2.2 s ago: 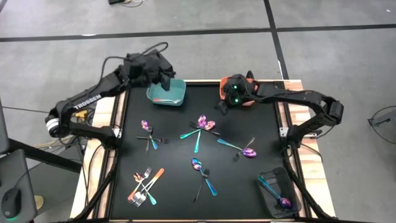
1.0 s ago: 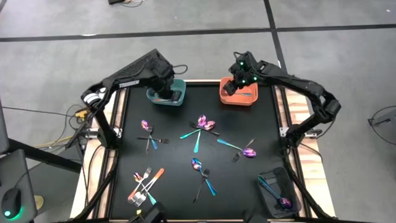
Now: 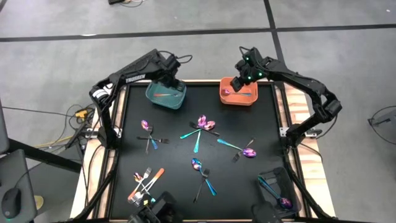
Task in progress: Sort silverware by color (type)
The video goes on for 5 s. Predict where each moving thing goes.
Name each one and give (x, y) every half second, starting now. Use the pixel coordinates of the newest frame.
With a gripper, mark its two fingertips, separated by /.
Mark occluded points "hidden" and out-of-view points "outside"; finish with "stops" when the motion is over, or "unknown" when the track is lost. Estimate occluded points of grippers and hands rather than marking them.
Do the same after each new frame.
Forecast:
black plastic bin: (279, 193) (279, 193) (279, 193) (279, 193) (279, 193) (279, 193) (279, 193) (279, 193) (279, 193) (277, 187) (273, 181)
large iridescent spoon: (275, 194) (275, 194) (275, 194) (275, 194) (275, 194) (275, 194) (275, 194) hidden (275, 194) (267, 168) (257, 136)
robot's left gripper: (174, 86)/(176, 87) (175, 87)/(177, 88) (163, 83)/(166, 85) (169, 79)/(171, 80) (181, 98)/(182, 99) (179, 117)/(180, 118) (189, 117)/(190, 118) (189, 117)/(190, 118) (189, 119)/(189, 120) (188, 119)/(189, 120) (190, 110)/(191, 111)
robot's right gripper: (229, 86)/(233, 83) (223, 103)/(228, 100) (229, 109)/(234, 106) (233, 116)/(238, 113) (232, 133)/(237, 129) (257, 169)/(261, 162) (272, 197)/(276, 190) (268, 194)/(272, 188) (270, 193)/(275, 186) (270, 191)/(271, 191) (255, 149)/(256, 148)

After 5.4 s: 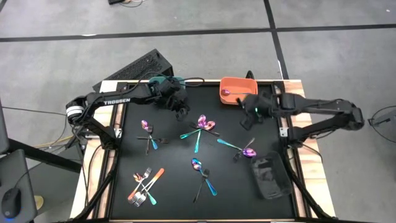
black plastic bin: (271, 175) (271, 175) (271, 175) (272, 178) (274, 181) (277, 188) (279, 193) stops
large iridescent spoon: (249, 110) (243, 101) (239, 94) stops
robot's left gripper: (189, 109)/(189, 110) (187, 104)/(188, 105) (186, 104)/(187, 105) (185, 107)/(185, 108) (185, 116)/(186, 117) (183, 127)/(184, 128) (185, 127)/(186, 128) (191, 123)/(192, 124) (191, 120)/(191, 121) stops
robot's right gripper: (242, 110)/(242, 109) (238, 86)/(239, 85) (238, 90)/(242, 84) (247, 132)/(251, 128) (255, 158)/(260, 154) (266, 168)/(272, 165) (249, 154)/(253, 149) (248, 138)/(248, 133) (248, 142)/(247, 138) (249, 149)/(248, 144) (239, 151)/(238, 147)

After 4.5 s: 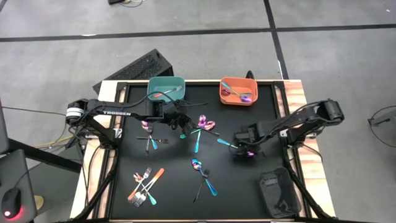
black fork: (243, 150) (237, 152) (236, 153) (236, 153) (237, 153) (239, 152) (249, 150) (262, 164) (274, 192) stops
robot's left gripper: (190, 119)/(191, 120) (190, 120)/(191, 121) (190, 120)/(191, 121) (190, 121)/(191, 122) (190, 121)/(191, 122) (190, 121)/(191, 122) (192, 117)/(192, 118) (196, 112)/(197, 113) (196, 103)/(197, 104) (195, 100)/(196, 101) (195, 104)/(196, 105)
robot's right gripper: (249, 149)/(248, 144) (239, 151)/(238, 147) (239, 142)/(240, 137) (239, 151)/(238, 147) (239, 154)/(237, 150) (243, 151)/(243, 151) (249, 143)/(249, 143) (269, 163)/(269, 163) (281, 195)/(281, 195) (274, 193)/(277, 188) (259, 157)/(264, 152)

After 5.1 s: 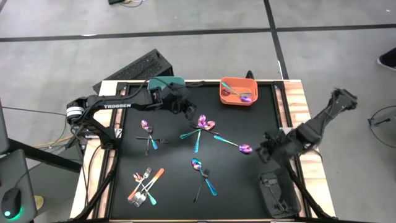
orange-handled fork: (140, 183) (140, 183) (140, 183) (139, 182) (139, 174) (147, 172) (153, 170) (153, 170) (157, 161) (167, 113) (165, 90)
small iridescent spoon: (145, 188) (145, 188) (145, 188) (145, 188) (145, 188) (145, 188) (145, 188) (145, 188) (130, 185) stops
robot's left gripper: (195, 106)/(196, 107) (175, 137)/(177, 139) (153, 165)/(156, 168) (147, 166)/(150, 169) (151, 168)/(154, 170) (155, 157)/(158, 159) (156, 163)/(161, 167) (152, 164)/(155, 166) (163, 157)/(164, 157) (173, 100)/(173, 100) (168, 81)/(169, 83)
robot's right gripper: (255, 151)/(260, 146) (231, 135)/(235, 130) (219, 128)/(222, 123) (216, 129)/(218, 125) (216, 130)/(218, 125) (216, 127)/(219, 123) (216, 128)/(219, 123) (216, 126)/(219, 122) (216, 126)/(219, 123) (218, 127)/(220, 125) (229, 130)/(233, 128)

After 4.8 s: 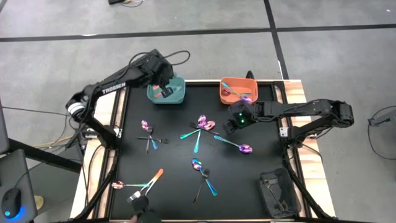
large iridescent spoon: (235, 144) (235, 144) (235, 144) (235, 144) (230, 115) (236, 91) stops
orange-handled fork: (165, 85) (166, 97) (166, 97) (166, 97) (166, 97) hidden hidden hidden (166, 97) stops
robot's left gripper: (169, 80)/(169, 80) (167, 81)/(169, 84) (180, 81)/(183, 84) (182, 85)/(185, 88) (186, 92)/(188, 94) (188, 97)/(190, 99) (188, 102)/(190, 104) (191, 113)/(193, 115) (192, 116)/(194, 118) (194, 111)/(196, 114) (198, 114)/(200, 117)
robot's right gripper: (223, 128)/(226, 126) (236, 143)/(239, 139) (233, 147)/(235, 142) (234, 146)/(235, 143) (228, 115)/(229, 115) (236, 87)/(236, 87) (236, 88)/(239, 82) (225, 100)/(229, 97) (214, 117)/(216, 112) (209, 122)/(210, 118) (208, 125)/(210, 122)

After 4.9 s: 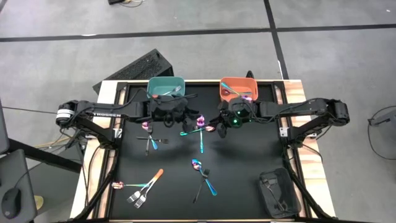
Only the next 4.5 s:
orange-handled fork: (146, 185) (146, 185) (146, 185) (146, 185) (147, 185) (147, 185) (147, 184) (150, 170) (160, 131) (166, 81)
small iridescent spoon: (130, 185) (130, 185) (130, 185) (130, 185) (130, 185) (130, 185) (130, 185) (129, 181) (129, 173) (129, 173)
robot's left gripper: (199, 113)/(201, 115) (192, 117)/(194, 120) (169, 149)/(171, 152) (154, 169)/(157, 172) (151, 179)/(154, 181) (148, 179)/(150, 182) (147, 179)/(149, 182) (154, 171)/(154, 171) (163, 131)/(163, 131) (169, 78)/(169, 78)
robot's right gripper: (208, 125)/(210, 122) (207, 120)/(209, 118) (208, 114)/(210, 112) (210, 107)/(212, 105) stops

